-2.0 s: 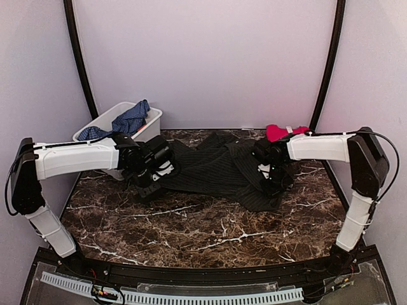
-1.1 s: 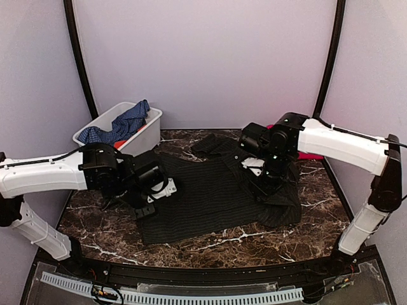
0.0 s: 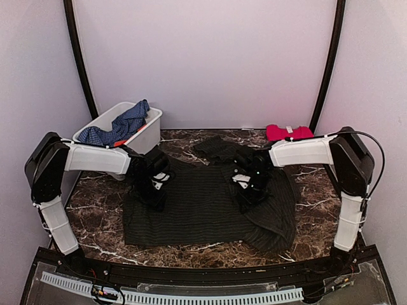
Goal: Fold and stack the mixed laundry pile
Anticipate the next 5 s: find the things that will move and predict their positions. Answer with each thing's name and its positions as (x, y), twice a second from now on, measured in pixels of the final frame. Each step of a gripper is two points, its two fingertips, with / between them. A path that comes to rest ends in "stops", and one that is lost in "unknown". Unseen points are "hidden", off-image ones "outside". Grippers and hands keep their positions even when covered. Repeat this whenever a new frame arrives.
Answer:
dark pinstriped shirt: (213, 200) (209, 218) (209, 219) (209, 218) (209, 218) (210, 211) (212, 204) (213, 202) (213, 202) (213, 200) (215, 195)
robot's left gripper: (153, 206)/(163, 211) (154, 167)/(166, 171) (163, 152)/(175, 157) (165, 151)/(177, 158) (162, 158)/(173, 166) (162, 169)/(167, 173) (165, 163)/(166, 163) (163, 140)/(175, 143) (155, 175)/(168, 177) (158, 186)/(171, 187) (162, 171)/(175, 172)
robot's right gripper: (242, 213)/(253, 207) (236, 186)/(249, 182) (245, 152)/(257, 151) (239, 150)/(250, 149) (238, 154)/(238, 154) (250, 111)/(250, 111) (257, 99)/(257, 99) (252, 117)/(267, 116) (256, 182)/(270, 182) (252, 176)/(263, 175) (246, 157)/(258, 155)

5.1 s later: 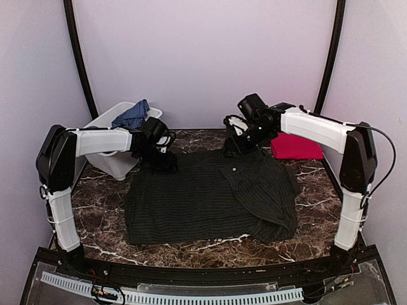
dark pinstriped shirt: (215, 193) (215, 193) (215, 193) (215, 193) (215, 192) (215, 192) (215, 192) (215, 192) (217, 189) (222, 184) (226, 180)
robot's left gripper: (164, 170)/(177, 170) (162, 169)/(175, 169) (157, 169)/(171, 170) (165, 165)/(177, 167) (193, 170)/(199, 185) (205, 164)/(206, 178) (209, 162)/(209, 163) (215, 152)/(216, 154) (167, 181)/(174, 194) (148, 216)/(150, 230) (144, 234)/(144, 247)
robot's right gripper: (226, 156)/(239, 152) (223, 181)/(235, 175) (235, 168)/(235, 167) (230, 147)/(230, 147) (229, 157)/(229, 157) (229, 173)/(229, 173) (227, 176)/(226, 164) (225, 169)/(226, 167) (254, 141)/(254, 141) (272, 132)/(272, 132) (280, 119)/(280, 119)

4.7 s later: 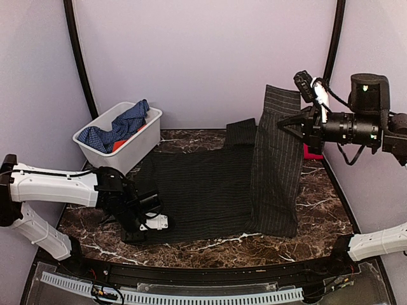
dark pinstriped shirt: (225, 182) (227, 179) (230, 176) (229, 174) (229, 174) (230, 173) (230, 169) (225, 171) (220, 172) (217, 172) (216, 173)
robot's left gripper: (142, 229)/(142, 243) (144, 238)/(143, 250) (141, 246)/(141, 246) (135, 227)/(135, 232) (143, 236)/(142, 248) (145, 245)/(144, 247) (142, 230)/(142, 230) (139, 215)/(139, 215) (140, 207)/(140, 207) (141, 206)/(141, 207) (144, 177)/(150, 194)
robot's right gripper: (278, 124)/(278, 124) (282, 117)/(282, 116) (289, 112)/(289, 112) (286, 102)/(286, 101) (281, 103)/(281, 102) (285, 101)/(285, 101) (288, 97)/(289, 97) (262, 88)/(262, 87) (244, 81)/(245, 80) (229, 95)/(229, 95) (231, 99)/(231, 99)

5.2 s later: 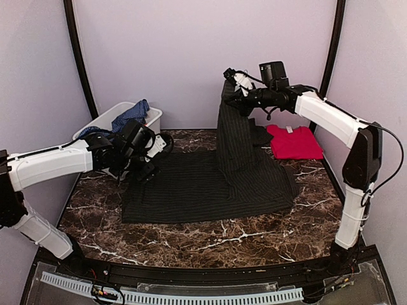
dark pinstriped shirt: (215, 174) (212, 177) (212, 179) (212, 181) (211, 182) (213, 178) (214, 174) (215, 171) (216, 171) (216, 170) (216, 167)
robot's left gripper: (140, 153)/(155, 172) (125, 144)/(147, 150) (115, 142)/(137, 141) (110, 143)/(131, 140) (112, 152)/(132, 148) (120, 159)/(136, 158) (134, 186)/(144, 192) (134, 201)/(143, 208) (136, 205)/(139, 207) (135, 205)/(136, 205) (131, 196)/(132, 197)
robot's right gripper: (225, 103)/(225, 102) (199, 113)/(199, 112) (178, 142)/(179, 142) (159, 171)/(159, 171) (150, 182)/(151, 181) (170, 165)/(170, 165) (222, 81)/(222, 81) (227, 89)/(228, 89) (233, 83)/(233, 83) (235, 82)/(235, 82) (242, 74)/(242, 74)

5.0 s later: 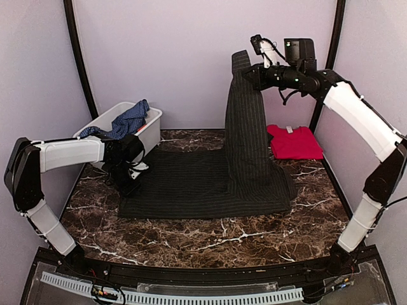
dark pinstriped shirt: (216, 167) (217, 164) (218, 162) (217, 162) (216, 162) (216, 164) (214, 167) (213, 172) (212, 175) stops
robot's left gripper: (131, 195)/(132, 196) (129, 189)/(130, 190) (132, 185)/(133, 185) (136, 184)/(136, 185) (135, 183)/(136, 184) (131, 178)/(138, 184) (133, 160)/(147, 164) (138, 188)/(151, 187) (134, 196)/(147, 192) (132, 201)/(145, 195) (127, 206)/(140, 200)
robot's right gripper: (242, 74)/(242, 74) (248, 72)/(248, 72) (250, 70)/(250, 70) (247, 70)/(247, 70) (245, 77)/(246, 77) (243, 84)/(244, 84) (241, 91)/(241, 91) (231, 118)/(242, 114) (255, 162)/(269, 161) (263, 196)/(276, 196) (273, 202)/(274, 202)

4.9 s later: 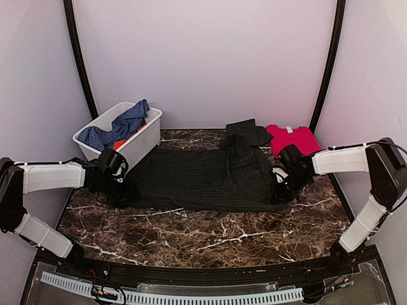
dark pinstriped shirt: (211, 175) (212, 176) (213, 176) (213, 181) (214, 187) (214, 191) (214, 194) stops
robot's left gripper: (128, 203)/(142, 197) (125, 207)/(138, 202) (134, 187)/(147, 182) (139, 198)/(152, 194) (138, 207)/(150, 204) (134, 217)/(148, 214) (144, 186)/(159, 184) (145, 185)/(159, 182) (158, 175)/(171, 172) (195, 184)/(206, 180) (202, 180)/(213, 176)
robot's right gripper: (271, 202)/(272, 202) (282, 190)/(283, 190) (279, 196)/(291, 193) (250, 184)/(258, 183) (256, 201)/(264, 203) (262, 202)/(273, 204) (239, 139)/(252, 138) (244, 155)/(244, 155) (242, 151)/(242, 151) (244, 188)/(244, 188) (263, 173)/(272, 173)

